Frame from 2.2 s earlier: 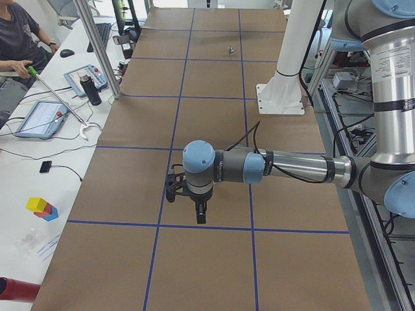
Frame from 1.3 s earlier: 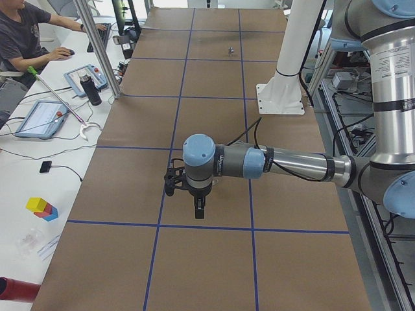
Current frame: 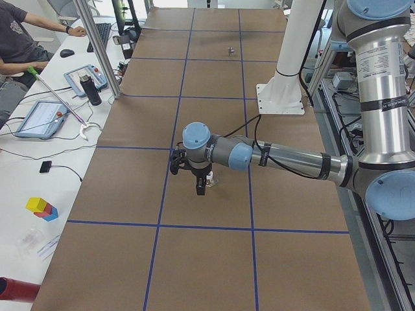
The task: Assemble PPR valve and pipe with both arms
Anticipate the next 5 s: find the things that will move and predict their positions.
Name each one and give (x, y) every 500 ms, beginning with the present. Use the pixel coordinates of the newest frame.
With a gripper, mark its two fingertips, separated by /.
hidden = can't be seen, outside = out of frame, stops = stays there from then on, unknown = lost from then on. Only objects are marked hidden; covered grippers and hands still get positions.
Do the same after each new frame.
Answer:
white PPR valve: (211, 179) (211, 179) (211, 179) (211, 179) (211, 179) (211, 179) (208, 156) (206, 131) (204, 107) (201, 97) (198, 89)
robot's left gripper: (202, 193)/(205, 173) (205, 183)/(206, 165) (207, 180)/(209, 164) (208, 180)/(209, 165) (209, 183)/(210, 167) (209, 181)/(210, 171) (211, 174)/(211, 167) (204, 136)/(204, 131) (204, 104)/(204, 99) (198, 89)/(198, 85) (199, 86)/(198, 82)

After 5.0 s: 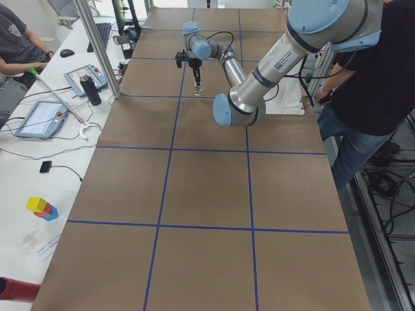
robot's left gripper: (199, 86)/(198, 82) (200, 87)/(199, 84) (201, 88)/(201, 84) (201, 88)/(201, 85) (202, 89)/(201, 85) (202, 90)/(201, 83) (206, 90)/(205, 80) (211, 102)/(211, 90) (208, 109)/(209, 97) stops
robot's right gripper: (210, 9)/(209, 3) (210, 9)/(209, 3) (210, 9)/(209, 3) (210, 9)/(209, 3) (210, 9)/(209, 3) (210, 9)/(209, 3) (209, 10)/(209, 5) (212, 27)/(211, 22) (219, 39)/(218, 34) (224, 47)/(224, 42) (228, 51)/(227, 46)

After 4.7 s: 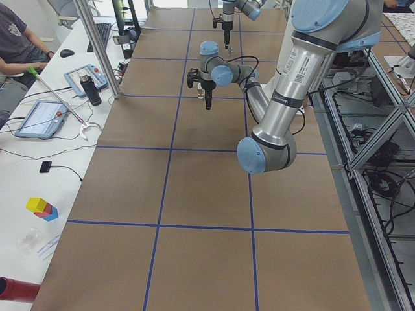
robot's left gripper: (208, 110)/(209, 98) (208, 111)/(208, 99) (208, 111)/(208, 99) (208, 111)/(208, 100) (209, 112)/(208, 100) (209, 111)/(208, 100) (208, 110)/(208, 98) (207, 112)/(208, 100) (205, 124)/(207, 112) (203, 138)/(206, 125) (202, 141)/(205, 128)
robot's right gripper: (227, 49)/(226, 44) (228, 52)/(228, 47) (229, 53)/(229, 48) (230, 54)/(229, 49) (230, 54)/(230, 50) (231, 53)/(230, 51) (229, 52)/(229, 50) (219, 53)/(220, 51) (207, 61)/(208, 59) (200, 75)/(202, 73) (198, 80)/(200, 78)

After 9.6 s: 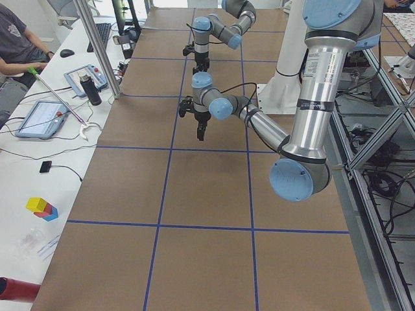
robot's left gripper: (202, 140)/(205, 127) (202, 140)/(205, 127) (199, 142)/(203, 128) (195, 164)/(201, 148) (197, 187)/(203, 169) (198, 212)/(205, 192) (200, 211)/(204, 188) (198, 202)/(201, 180) (197, 204)/(200, 182) (196, 210)/(200, 189) (197, 218)/(201, 196)
robot's right gripper: (197, 83)/(204, 77) (198, 77)/(205, 71) (204, 59)/(209, 54) (206, 41)/(208, 35) (209, 21)/(210, 15) (211, 11)/(211, 6) stops

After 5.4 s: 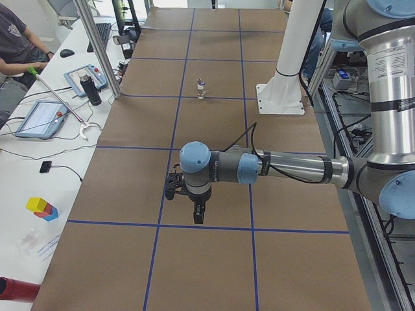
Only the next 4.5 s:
robot's left gripper: (201, 220)/(204, 198) (202, 220)/(204, 197) (199, 217)/(202, 194) (195, 213)/(199, 190) (197, 215)/(200, 192) (199, 221)/(203, 198) (199, 222)/(202, 199) (198, 221)/(202, 198) (199, 220)/(203, 197) (203, 219)/(206, 196)

